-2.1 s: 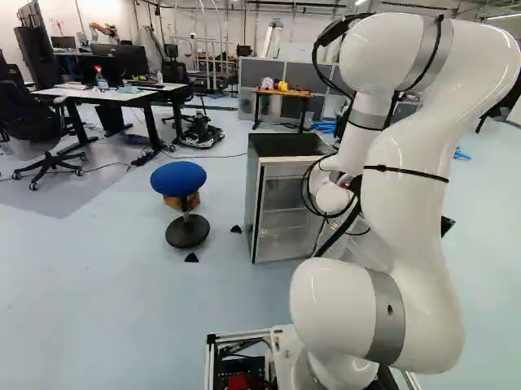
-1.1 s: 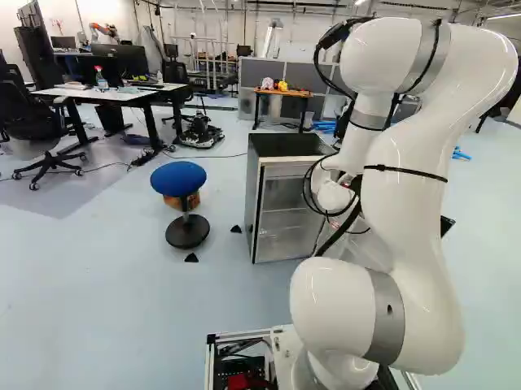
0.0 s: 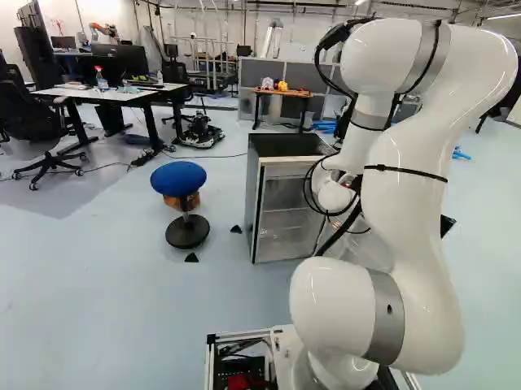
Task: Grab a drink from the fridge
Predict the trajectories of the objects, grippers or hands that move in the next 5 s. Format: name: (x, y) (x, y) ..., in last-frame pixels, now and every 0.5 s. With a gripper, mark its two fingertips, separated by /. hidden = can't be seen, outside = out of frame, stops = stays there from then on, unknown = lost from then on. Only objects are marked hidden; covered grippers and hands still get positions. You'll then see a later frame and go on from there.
robot's right gripper: (366, 202)/(376, 209) (366, 201)/(376, 208) (364, 199)/(374, 206) (362, 194)/(373, 200) (359, 191)/(370, 197) (353, 189)/(364, 195) (344, 185)/(356, 191) (329, 182)/(341, 188) (315, 181)/(326, 185) (302, 182)/(314, 185) (293, 185)/(304, 186)

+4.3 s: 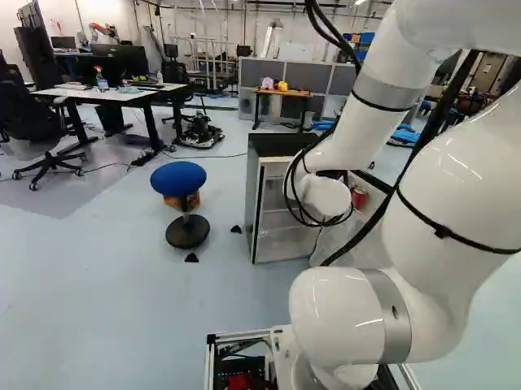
robot's right gripper: (307, 181)/(319, 185) (296, 183)/(308, 185) (293, 180)/(304, 181) (292, 166)/(303, 167) (294, 153)/(306, 154) (297, 140)/(308, 141) (299, 133)/(309, 134) (298, 130)/(308, 131) (298, 127)/(307, 128) (296, 128)/(305, 129) (294, 131)/(303, 132)

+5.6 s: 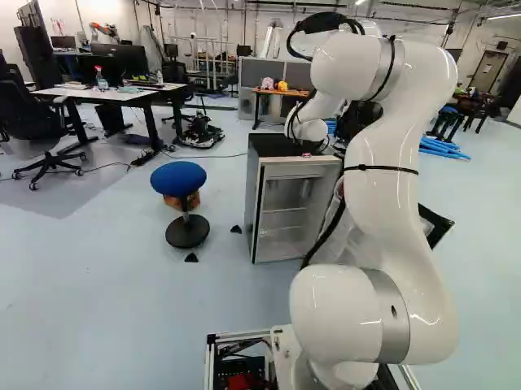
robot's right gripper: (293, 131)/(305, 132) (288, 131)/(313, 134) (292, 135)/(318, 138) (300, 143)/(328, 147) (311, 149)/(340, 154) (322, 152)/(352, 158) (333, 159)/(364, 166) (342, 161)/(374, 169) (355, 157)/(387, 166) (367, 157)/(399, 170) (375, 162)/(405, 180)

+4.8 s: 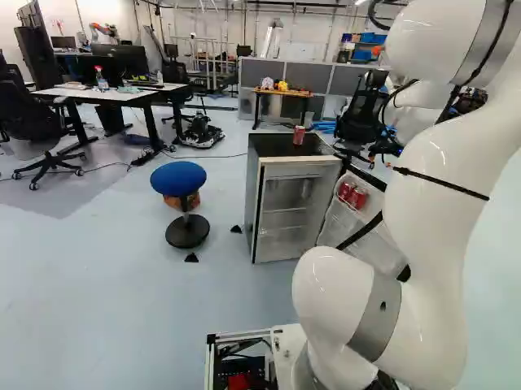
mini fridge door: (375, 238) (375, 238) (375, 238) (375, 238) (375, 238) (375, 238) (374, 239) (368, 241) (357, 243) (345, 244) (333, 245)
robot's right gripper: (372, 160)/(403, 177) (380, 164)/(409, 185) (391, 171)/(420, 194) (396, 185)/(425, 210) (395, 193)/(424, 219) (394, 194)/(423, 220) (390, 196)/(419, 222) (384, 196)/(413, 223) (375, 197)/(404, 223) (365, 197)/(395, 223) (357, 196)/(386, 222)

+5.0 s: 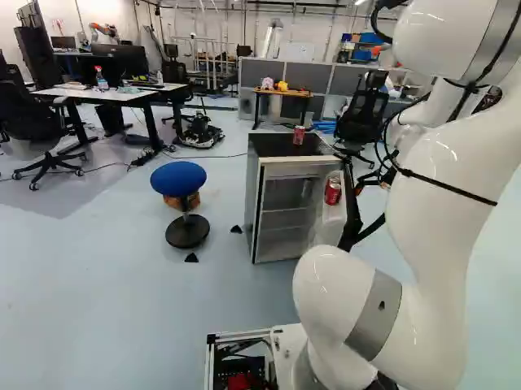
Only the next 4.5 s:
mini fridge door: (333, 245) (322, 244) (313, 241) (306, 238) (302, 235) (299, 232) (298, 229) stops
robot's right gripper: (357, 196)/(386, 222) (349, 195)/(379, 219) (341, 192)/(371, 215) (332, 190)/(362, 211) (324, 186)/(355, 205) (312, 186)/(343, 204) (300, 187)/(332, 203) (300, 189)/(331, 205) (301, 185)/(332, 197) (295, 185)/(327, 193)

